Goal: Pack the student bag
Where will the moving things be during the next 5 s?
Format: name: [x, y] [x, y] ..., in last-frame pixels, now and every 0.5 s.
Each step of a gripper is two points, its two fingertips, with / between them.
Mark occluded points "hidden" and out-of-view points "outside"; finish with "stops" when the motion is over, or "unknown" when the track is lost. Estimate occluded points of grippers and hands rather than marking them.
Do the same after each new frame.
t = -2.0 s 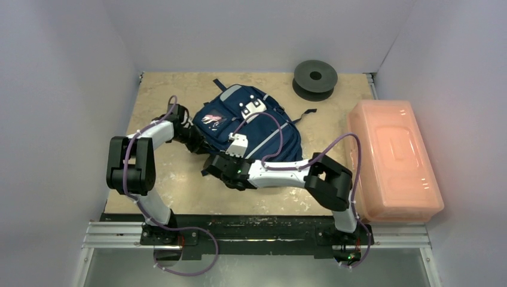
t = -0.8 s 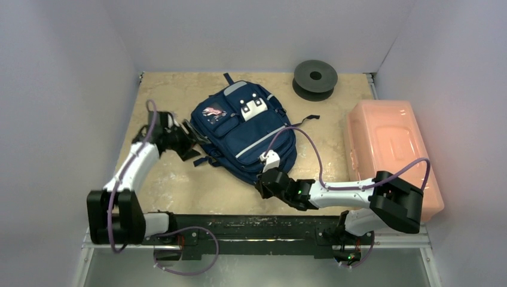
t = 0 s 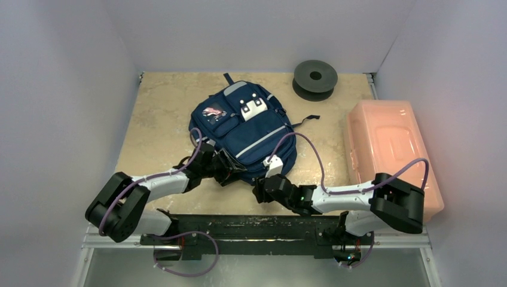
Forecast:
navy blue backpack: [244, 129] [244, 129] [244, 129] [230, 132] [224, 132] [224, 132] stops
robot's left gripper: [239, 177]/[246, 169] [239, 179]/[247, 170] [240, 175]/[244, 171] [203, 160]/[203, 159] [207, 167]/[208, 166] [208, 168]/[209, 167] [209, 169]/[210, 168] [202, 166]/[202, 166] [193, 170]/[201, 162] [218, 197]/[226, 181] [229, 180]/[230, 179]
robot's right gripper: [253, 190]/[264, 186] [245, 183]/[256, 182] [255, 180]/[256, 180] [282, 188]/[282, 188] [235, 181]/[237, 180] [222, 185]/[234, 180] [228, 186]/[238, 182] [242, 180]/[242, 180] [249, 177]/[249, 177] [248, 179]/[248, 179] [245, 183]/[246, 182]

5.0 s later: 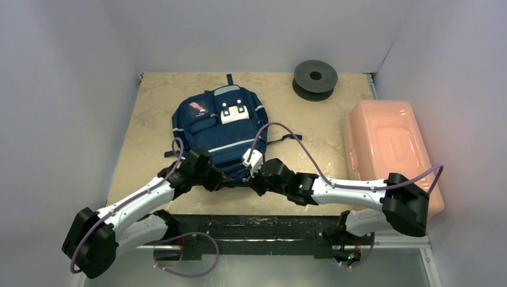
navy blue backpack: [221, 135] [221, 137] [221, 137] [221, 137] [220, 138] [217, 142] [211, 144] [196, 145] [190, 149] [189, 155] [189, 156]
robot's left gripper: [229, 181]/[230, 179] [208, 182]/[209, 181] [214, 182]/[215, 182] [215, 182]/[215, 182] [214, 183]/[215, 182] [200, 180]/[201, 180] [186, 171]/[187, 170] [175, 122]/[176, 122] [175, 38]/[176, 38] [163, 96]/[184, 94] [159, 83]/[183, 84]
robot's right gripper: [245, 183]/[246, 182] [250, 180]/[250, 180] [224, 187]/[233, 181] [228, 190]/[237, 185] [231, 184]/[232, 184] [252, 174]/[252, 174] [262, 156]/[262, 156] [258, 138]/[277, 130] [255, 140]/[273, 129] [233, 176]/[245, 156] [230, 158]/[247, 141]

